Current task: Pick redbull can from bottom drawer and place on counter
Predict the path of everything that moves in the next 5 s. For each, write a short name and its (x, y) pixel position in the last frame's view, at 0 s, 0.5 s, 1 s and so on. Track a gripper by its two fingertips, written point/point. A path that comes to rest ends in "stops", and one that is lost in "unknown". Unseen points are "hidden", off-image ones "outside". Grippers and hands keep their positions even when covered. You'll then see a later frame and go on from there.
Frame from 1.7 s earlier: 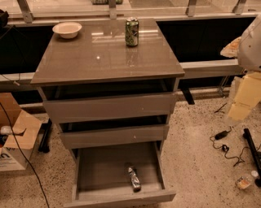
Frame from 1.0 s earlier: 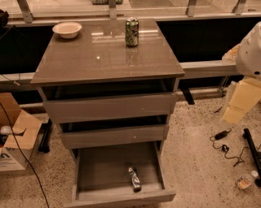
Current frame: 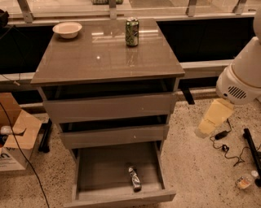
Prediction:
robot gripper: (201, 136)/(208, 124) (188, 137)/(197, 126) (170, 141)/(183, 131) (154, 146)/(171, 136) (148, 148)/(166, 139) (145, 147)/(165, 139) (137, 143)/(162, 139) (130, 146)/(163, 145) (126, 150)/(160, 153) (123, 152)/(156, 158) (119, 156)/(151, 161)

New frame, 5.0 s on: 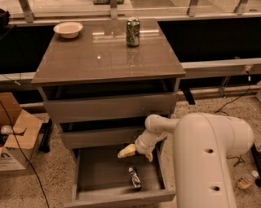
silver Red Bull can: (135, 179) (135, 179) (135, 179) (135, 179) (135, 179) (136, 179) (134, 179) (131, 178) (130, 178) (132, 171) (137, 165)
robot gripper: (119, 156)/(151, 161) (115, 161)/(147, 166) (114, 166)/(145, 172) (115, 172)/(144, 180) (115, 177)/(145, 186) (116, 178)/(144, 186) (120, 181)/(140, 186) (123, 184)/(135, 187) (123, 185)/(134, 188) (125, 178)/(137, 181) (130, 172)/(139, 175)

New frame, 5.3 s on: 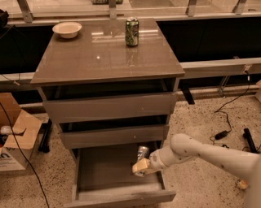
silver Red Bull can: (142, 161) (153, 144) (166, 116) (175, 78) (177, 76) (167, 60) (151, 43) (138, 41) (129, 44) (129, 46) (130, 46)
robot gripper: (133, 170)/(141, 171) (144, 155)/(150, 154) (156, 129)/(162, 127) (163, 91)/(168, 89) (165, 89)/(170, 87) (156, 76)/(161, 73) (143, 60)/(149, 57) (132, 57)/(137, 54) (124, 58)/(129, 55) (123, 61)/(129, 56) (122, 61)/(131, 54)

